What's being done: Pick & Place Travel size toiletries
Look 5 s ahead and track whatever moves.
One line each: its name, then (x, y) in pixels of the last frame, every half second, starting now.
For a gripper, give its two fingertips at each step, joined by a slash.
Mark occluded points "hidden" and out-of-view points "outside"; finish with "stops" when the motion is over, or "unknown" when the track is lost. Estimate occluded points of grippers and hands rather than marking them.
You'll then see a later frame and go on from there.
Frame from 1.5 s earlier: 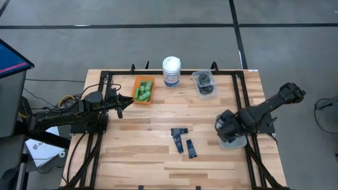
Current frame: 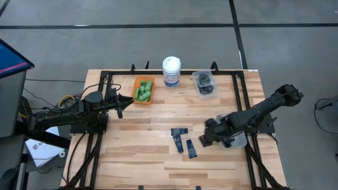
dark blue toiletry tube: (191, 149) (191, 149) (191, 149) (192, 149) (195, 150) (196, 151) (212, 133) (228, 134) stops
robot's right gripper: (205, 143)/(211, 141) (188, 144)/(192, 141) (185, 143)/(189, 139) (185, 145)/(191, 139) (190, 144)/(194, 141) (190, 144)/(193, 141) (205, 127)/(209, 124) (224, 121)/(229, 118) (211, 124)/(217, 119) (185, 130)/(186, 122) (182, 134)/(183, 125)

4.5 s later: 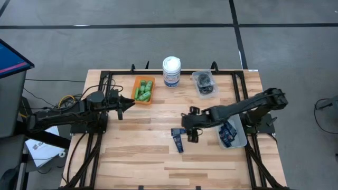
dark blue toiletry tube: (179, 131) (179, 131) (179, 131) (193, 132) (210, 132) (220, 132) hidden hidden (222, 132) stops
robot's right gripper: (185, 130)/(186, 122) (182, 134)/(183, 125) (183, 134)/(184, 127) (185, 130)/(185, 127) (205, 124)/(206, 121) (226, 129)/(230, 126) (230, 134)/(234, 132) (227, 132)/(231, 130) (221, 131)/(228, 127) (190, 136)/(197, 133) (178, 145)/(183, 140)

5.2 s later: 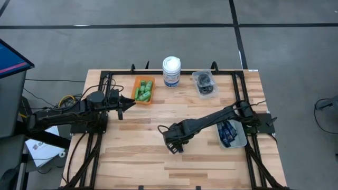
dark blue toiletry tube: (178, 144) (178, 144) (178, 144) (178, 144) hidden hidden hidden (231, 138) stops
robot's right gripper: (178, 145)/(184, 140) (177, 146)/(183, 141) (176, 149)/(183, 144) (180, 149)/(183, 146) (187, 138)/(189, 135) (219, 128)/(222, 126) (232, 137)/(236, 135) (220, 134)/(228, 130) (228, 93)/(229, 92) (243, 83)/(243, 83) (225, 102)/(225, 102)

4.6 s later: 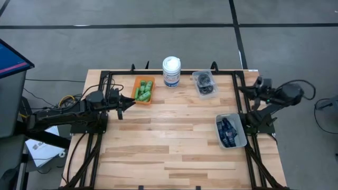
robot's left gripper: (135, 100)/(136, 102) (135, 99)/(136, 102) (135, 99)/(136, 101) (135, 99)/(136, 101) (135, 98)/(136, 101) (133, 98)/(133, 101) (126, 98)/(125, 101) (132, 107)/(132, 110) (133, 110)/(133, 112) (134, 111)/(134, 113) (135, 112)/(135, 114)
robot's right gripper: (239, 87)/(239, 87) (221, 107)/(221, 107) (218, 106)/(218, 106) (213, 111)/(213, 111) stops

